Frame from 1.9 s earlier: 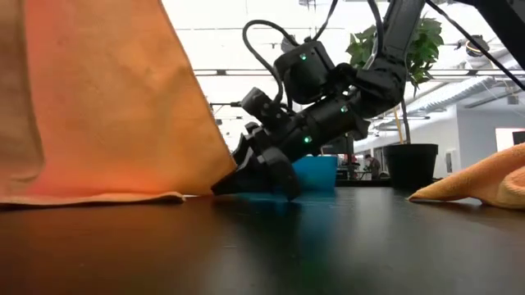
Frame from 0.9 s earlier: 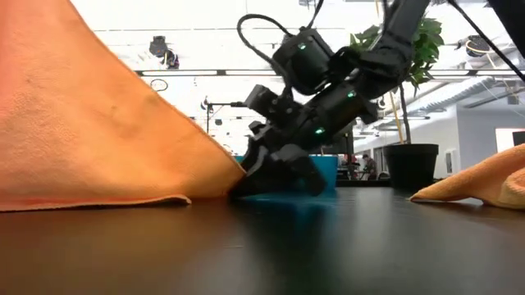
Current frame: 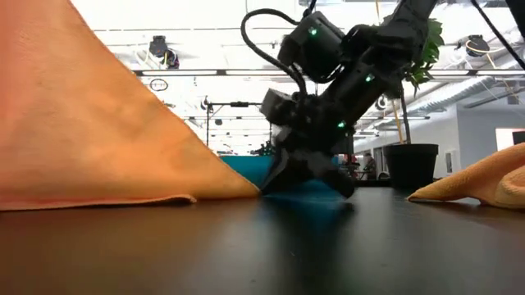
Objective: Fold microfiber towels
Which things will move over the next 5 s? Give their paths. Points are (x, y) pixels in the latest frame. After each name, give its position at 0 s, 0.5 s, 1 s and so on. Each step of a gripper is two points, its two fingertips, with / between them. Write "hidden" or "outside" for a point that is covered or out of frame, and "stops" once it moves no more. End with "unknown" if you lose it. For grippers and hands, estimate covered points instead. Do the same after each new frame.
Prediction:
orange microfiber towel: (82, 127) (80, 127) (80, 127) (80, 127) (80, 127) (103, 127) (188, 124) (235, 102) (217, 95) (187, 104) (217, 95)
right gripper: (261, 193)/(263, 188) (286, 44)/(285, 39) (273, 128)/(268, 119) (261, 195)/(253, 182) (255, 194)/(250, 182) (267, 153)/(265, 146) (298, 50)/(297, 45) outside outside outside outside

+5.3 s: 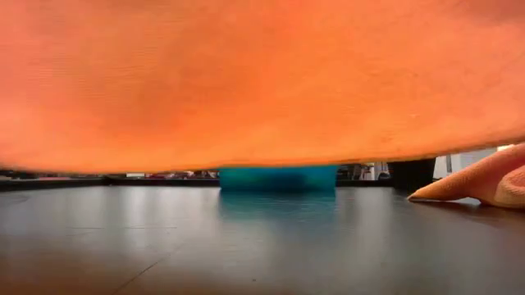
orange microfiber towel: (256, 84) (197, 135) (209, 170) (207, 167) (207, 170) (206, 174) (212, 182) (221, 193) (220, 193) (218, 193) (211, 193)
left gripper: outside outside (80, 96)/(84, 95) (97, 113)/(101, 111) (66, 127)/(71, 125) (28, 134)/(35, 131) (10, 132)/(18, 129) (12, 129)/(20, 125) (47, 138)/(55, 134) (58, 166)/(65, 161) (53, 192)/(61, 188)
right gripper: outside (333, 52)/(330, 48) (313, 134)/(309, 130) (314, 132)/(310, 129) (344, 150)/(339, 146) (367, 155)/(361, 150) (385, 160)/(378, 151) (396, 171)/(388, 161) (365, 170)/(358, 166) (364, 188)/(358, 185) (335, 178)/(329, 175)

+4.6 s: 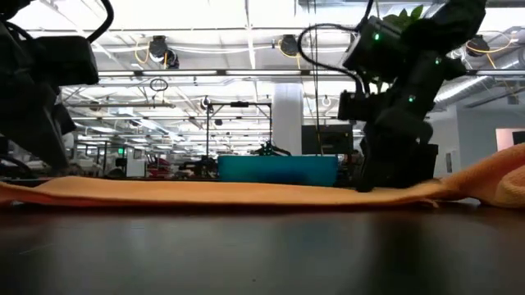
orange microfiber towel: (217, 193) (209, 193) (209, 193) (209, 195) (193, 195) (193, 195) (192, 195) (189, 195) (185, 195) (178, 195) (172, 194)
left gripper: (61, 171)/(67, 166) (51, 197)/(59, 193) (80, 138)/(89, 134) (54, 197)/(62, 193) (54, 184)/(63, 179) (61, 145)/(70, 141) (38, 151)/(49, 146) (25, 168)/(38, 162) (16, 182)/(32, 173) (21, 179)/(43, 169) (30, 175)/(51, 164)
right gripper: (364, 192)/(358, 188) (327, 175)/(322, 171) (327, 157)/(322, 152) (364, 192)/(356, 188) (332, 181)/(327, 177) (303, 147)/(299, 142) (300, 123)/(297, 119) (293, 117)/(289, 110) (275, 125)/(265, 115) (205, 179)/(189, 160) (123, 212)/(130, 181)

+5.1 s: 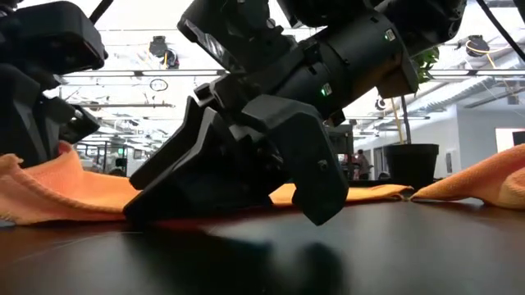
orange microfiber towel: (171, 194) (169, 195) (168, 196) (164, 195) (161, 194) stops
left gripper: (31, 172)/(52, 161) (44, 144)/(59, 136) (69, 153)/(79, 147) (66, 163)/(76, 156) (63, 173)/(73, 165) (58, 144)/(67, 141) (136, 101)/(142, 96) (182, 82)/(187, 77) (187, 101)/(193, 96) (186, 128)/(192, 123) (178, 133)/(183, 129)
right gripper: (126, 214)/(131, 183) (243, 172)/(229, 154) (348, 161)/(336, 154) (335, 167)/(327, 162) (322, 173)/(318, 170) (296, 119)/(293, 116) (275, 91)/(273, 87) (272, 84)/(268, 79) (265, 73)/(262, 69) (263, 76)/(261, 72) (265, 88)/(263, 83)

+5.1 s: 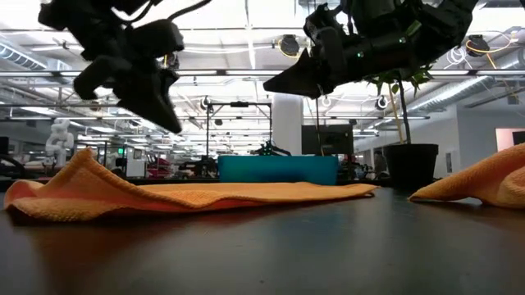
orange microfiber towel: (160, 194) (160, 194) (160, 194) (158, 195) (155, 195) (152, 196) (152, 196) (152, 198) (152, 202) (150, 189) (148, 177)
left gripper: (176, 134)/(181, 129) (91, 134)/(117, 133) (7, 134)/(53, 136) (0, 152)/(56, 150) (0, 161)/(60, 158) (0, 170)/(64, 166) (0, 168)/(63, 162) (0, 184)/(26, 179) (0, 182)/(31, 174) (1, 179)/(41, 163) (1, 175)/(50, 152)
right gripper: (266, 90)/(263, 85) (267, 75)/(265, 70) (269, 60)/(267, 54) (270, 63)/(267, 57) (271, 70)/(268, 64) (272, 77)/(269, 71) (212, 88)/(213, 70) (133, 175)/(130, 166) (139, 229)/(137, 218) (136, 196)/(132, 185) (133, 163)/(127, 152)

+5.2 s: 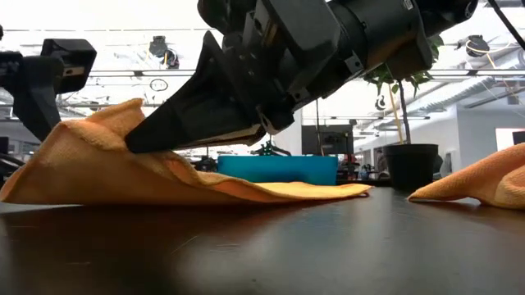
orange microfiber towel: (148, 172) (150, 173) (152, 174) (160, 174) (186, 174) (204, 172) (216, 170) (223, 169) stops
left gripper: (2, 174)/(54, 147) (13, 185)/(52, 157) (25, 197)/(49, 166) (43, 196)/(56, 167) (86, 145)/(96, 131) (127, 127)/(135, 120) (167, 132)/(173, 127) (190, 135)/(195, 130) (188, 134)/(193, 129) (182, 133)/(188, 128) (183, 133)/(189, 128)
right gripper: (131, 150)/(126, 139) (132, 151)/(127, 140) (134, 151)/(128, 140) (140, 155)/(135, 145) (168, 172)/(163, 163) (190, 154)/(185, 147) (207, 113)/(203, 107) (216, 104)/(222, 101) (213, 144)/(244, 147) (227, 157)/(256, 178) (252, 139)/(248, 125)

